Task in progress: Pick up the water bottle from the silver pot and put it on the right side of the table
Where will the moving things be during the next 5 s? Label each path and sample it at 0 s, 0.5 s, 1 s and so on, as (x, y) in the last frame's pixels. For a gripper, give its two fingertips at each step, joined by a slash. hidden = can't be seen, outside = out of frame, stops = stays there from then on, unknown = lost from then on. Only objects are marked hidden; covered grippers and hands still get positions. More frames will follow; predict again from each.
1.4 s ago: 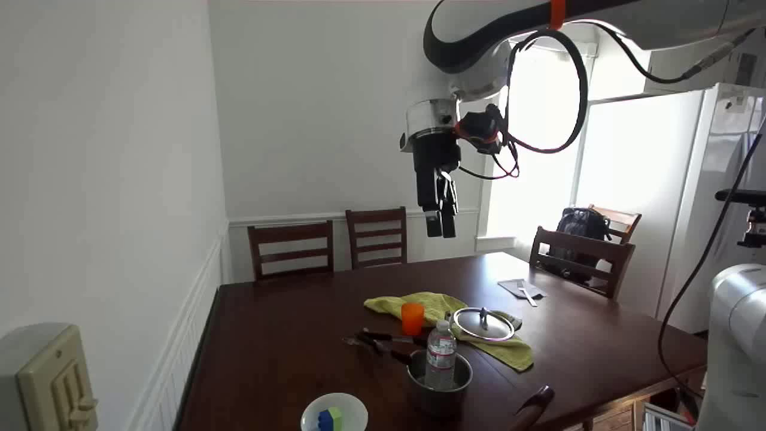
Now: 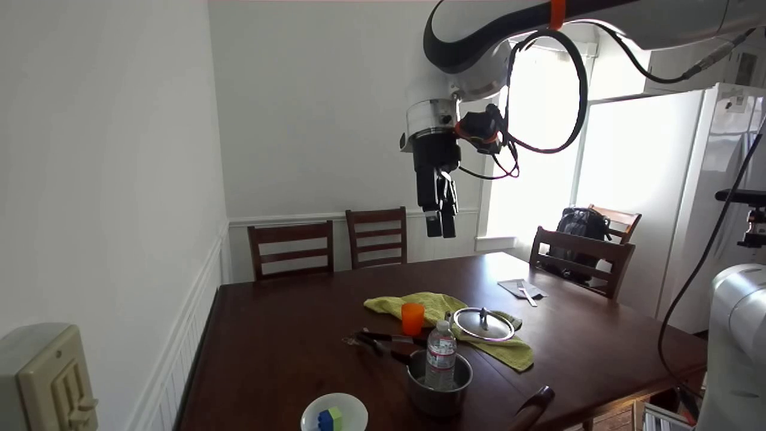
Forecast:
clear plastic water bottle: (440, 360) (440, 360) (440, 360) (440, 360) (440, 360) (440, 360) (440, 360) (440, 360) (440, 360) (438, 354) (467, 312)
gripper: (450, 236)/(436, 236) (450, 236)/(436, 236) (448, 236)/(433, 236) (452, 243)/(426, 243) (474, 278)/(442, 279) (476, 288)/(443, 288) (471, 312)/(441, 315) (455, 324)/(438, 329) (448, 324)/(436, 328) (446, 317)/(435, 320) (470, 269)/(458, 270)

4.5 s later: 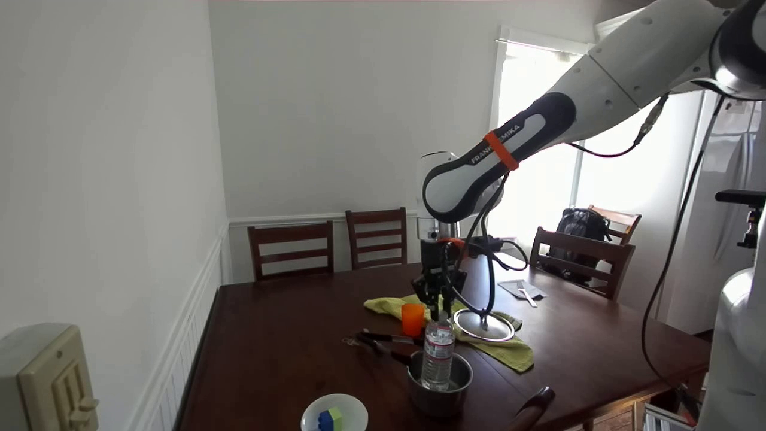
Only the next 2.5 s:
clear plastic water bottle: (438, 353) (469, 309) (497, 295) (525, 295) (562, 289) (591, 293)
gripper: (446, 314)/(435, 317) (474, 266)/(462, 267) (542, 255)/(530, 252) (545, 261)/(533, 259) (577, 258)/(564, 255) (609, 265)/(598, 262)

